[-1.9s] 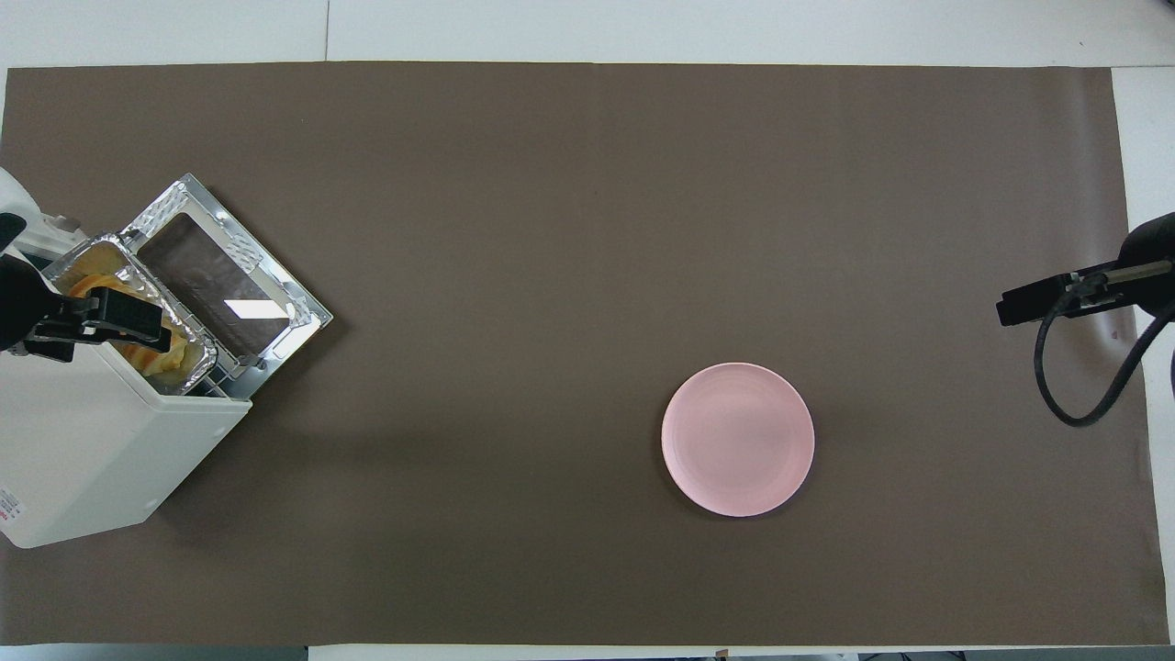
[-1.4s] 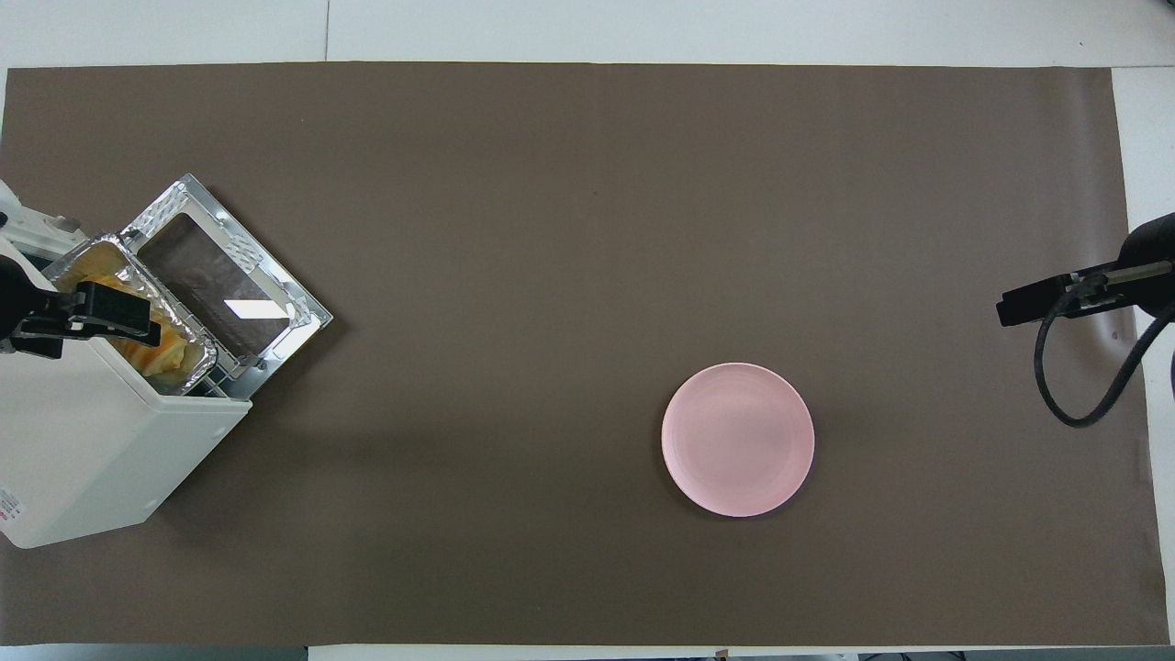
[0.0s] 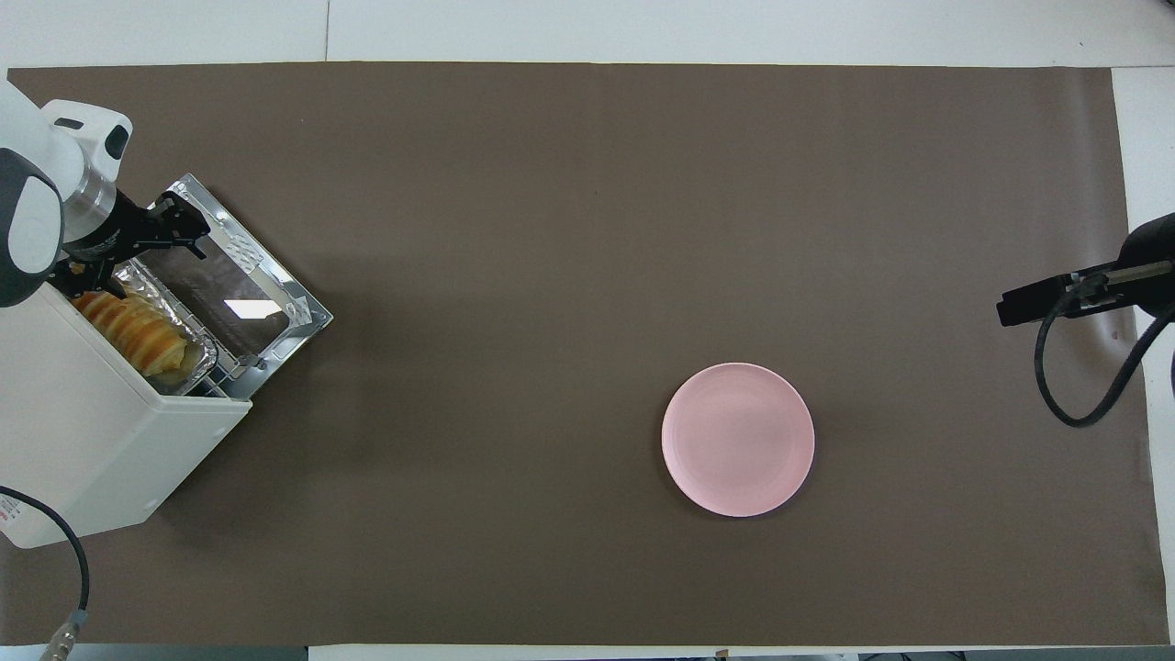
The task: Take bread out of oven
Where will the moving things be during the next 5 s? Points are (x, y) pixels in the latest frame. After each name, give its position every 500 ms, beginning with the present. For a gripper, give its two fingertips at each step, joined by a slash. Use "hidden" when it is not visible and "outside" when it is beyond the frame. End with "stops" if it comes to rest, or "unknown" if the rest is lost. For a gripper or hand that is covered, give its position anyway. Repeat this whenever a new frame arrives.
aluminium foil tray: (132, 316) (132, 316) (153, 297) (305, 260) (444, 281) (503, 312) (514, 319) stops
golden ridged bread loaf: (129, 321) (129, 321) (152, 299) (310, 253) hidden hidden (520, 308) stops
robot's left gripper: (195, 251)/(120, 288) (226, 276)/(160, 310) (211, 295)/(192, 305) (326, 230)/(325, 230) (522, 307)/(521, 307) (563, 323)/(547, 323) (451, 238)/(377, 259) (224, 252)/(138, 284) (147, 315)/(50, 347) (123, 326)/(24, 354) (133, 325)/(35, 349)
robot's right gripper: (1100, 296)/(1007, 313) (1100, 296)/(1007, 313) (1100, 296)/(1007, 313) (1107, 297)/(1013, 313) (1122, 299)/(1027, 314) (1123, 300)/(1029, 314) (1112, 301)/(1017, 313) (927, 312)/(832, 316) (721, 307)/(643, 301) (610, 305)/(544, 294) (603, 310)/(544, 303)

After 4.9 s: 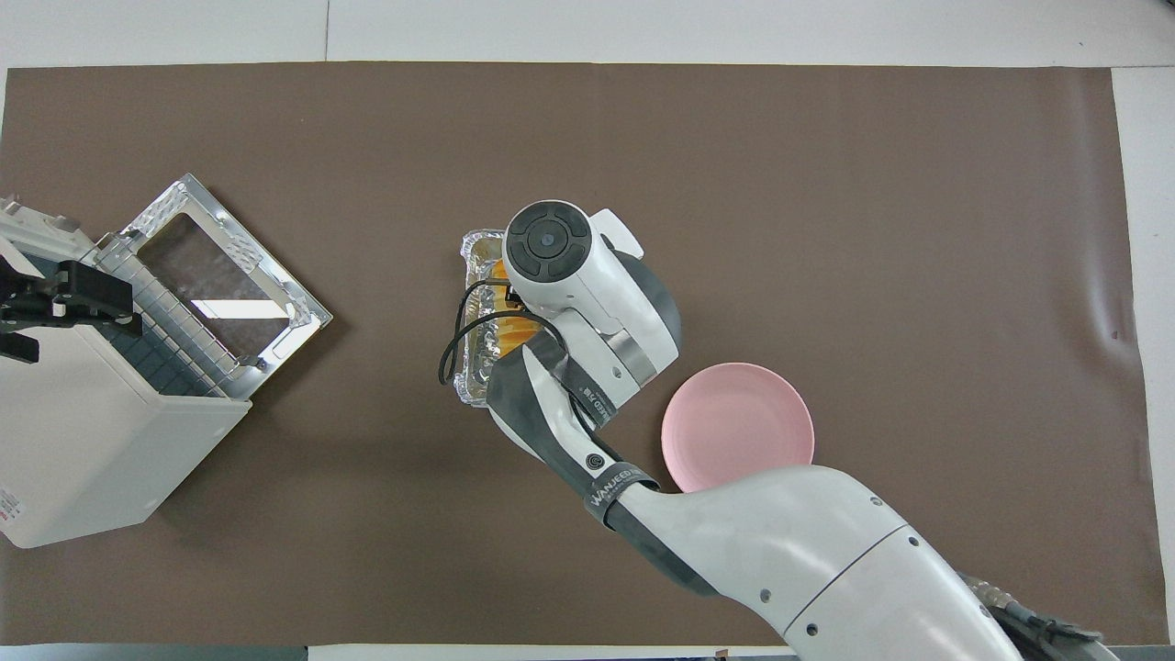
aluminium foil tray: (514, 319) (514, 319) (527, 309) (613, 251) (736, 225) (758, 234) stops
golden ridged bread loaf: (520, 308) (520, 308) (533, 298) (622, 242) (735, 216) (752, 225) (755, 226) (755, 226) (755, 226) (755, 225) (765, 236)
robot's right gripper: (604, 312)/(540, 305) (581, 304)/(559, 302) (570, 300)/(569, 300) (674, 237)/(673, 237) (785, 207)/(784, 207) (800, 219)/(799, 219) (833, 225)/(781, 227) (806, 227)/(739, 230) (788, 241)/(728, 243) (763, 241)/(750, 242) (775, 232)/(769, 232)

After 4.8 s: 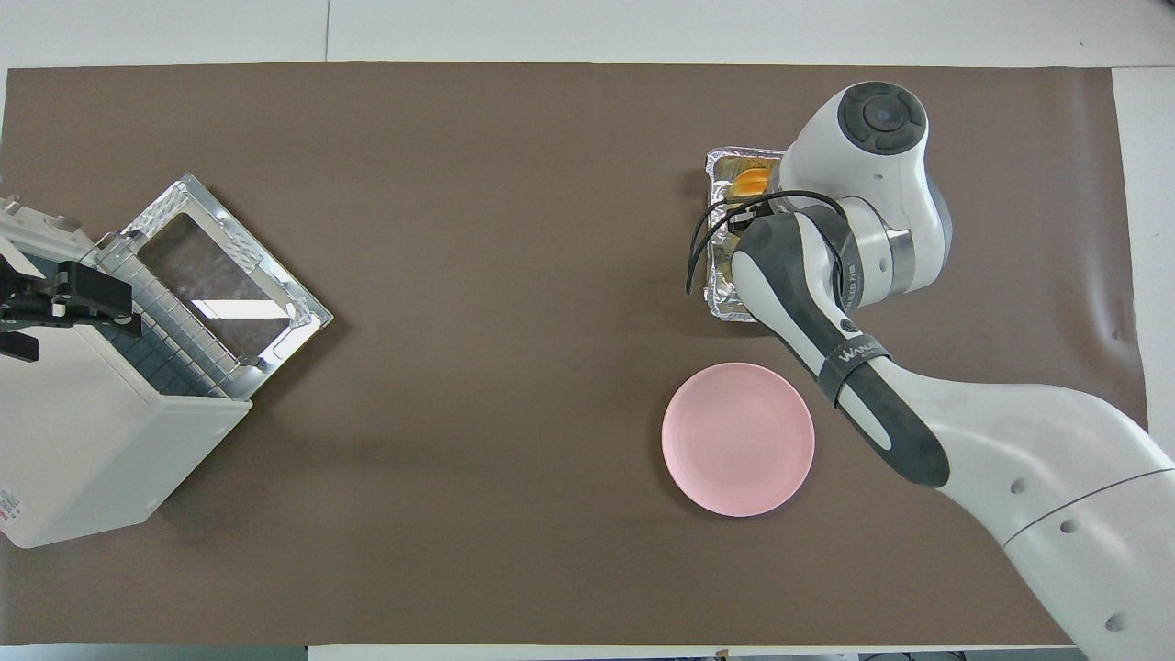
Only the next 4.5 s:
golden ridged bread loaf: (756, 224) (776, 252) (787, 303) (761, 394) (731, 432) (720, 436) stops
robot's right gripper: (765, 237)/(758, 238) (786, 236)/(779, 236) (801, 322)/(793, 322) (762, 427)/(754, 427) (737, 449)/(731, 450) (733, 450)/(723, 450) (770, 425)/(709, 427) (929, 314)/(845, 324) (1082, 335)/(986, 353) (1106, 335)/(1013, 348)

